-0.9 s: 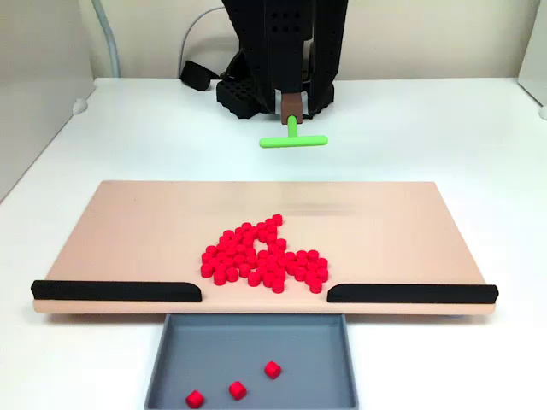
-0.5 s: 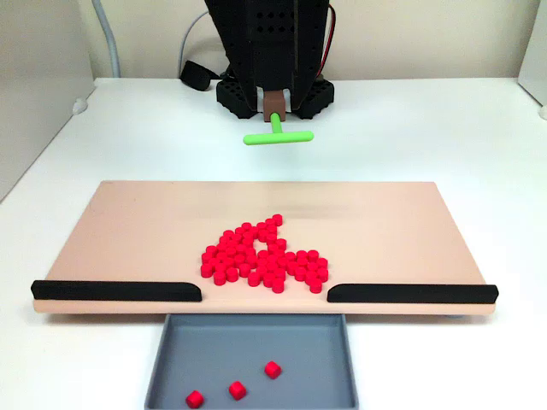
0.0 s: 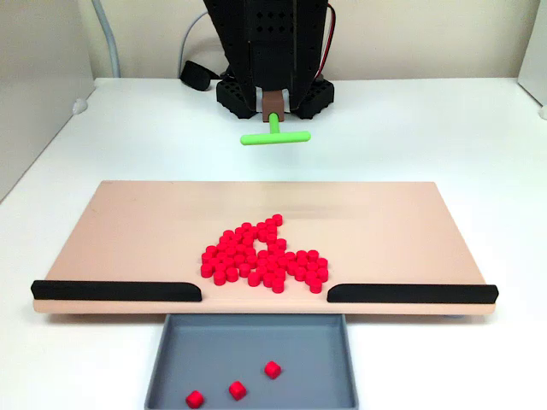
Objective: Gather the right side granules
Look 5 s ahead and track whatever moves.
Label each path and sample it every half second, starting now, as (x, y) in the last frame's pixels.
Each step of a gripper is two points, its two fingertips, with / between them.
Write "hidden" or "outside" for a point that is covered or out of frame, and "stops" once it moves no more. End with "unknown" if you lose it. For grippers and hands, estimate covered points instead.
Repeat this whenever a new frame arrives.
green T-shaped pusher with brown handle: (274, 121) (274, 121) (274, 121) (273, 121) (269, 129) (230, 136) (184, 141) (162, 163) (157, 198) (151, 233) (156, 246)
gripper: (259, 103)/(271, 104) (259, 103)/(272, 104) (259, 104)/(272, 104) (259, 104)/(271, 104) (258, 106)/(271, 107) (212, 116)/(226, 116) (154, 125)/(165, 121) (98, 150)/(106, 145) (89, 201)/(97, 194) (98, 234)/(106, 227) (104, 243)/(111, 236)

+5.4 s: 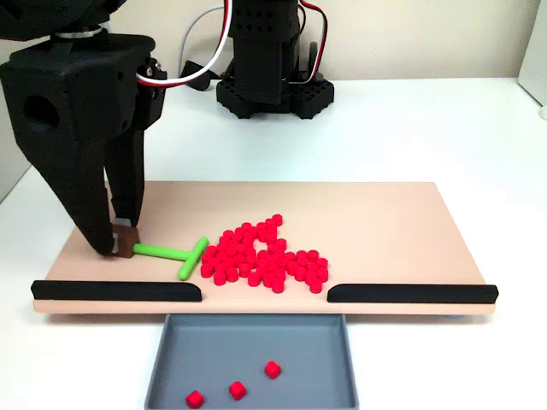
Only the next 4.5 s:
green T-shaped pusher with brown handle: (162, 251) (172, 252) (183, 251) (189, 251) (194, 251) (153, 240) (179, 184) (241, 135) (270, 126) (289, 125)
gripper: (110, 253)/(117, 245) (121, 255)/(129, 247) (132, 257)/(139, 249) (144, 258)/(150, 250) (146, 257)/(152, 249) (97, 241)/(105, 234) (127, 177)/(140, 173) (211, 108)/(223, 107) (261, 98)/(273, 98) (280, 101)/(291, 102)

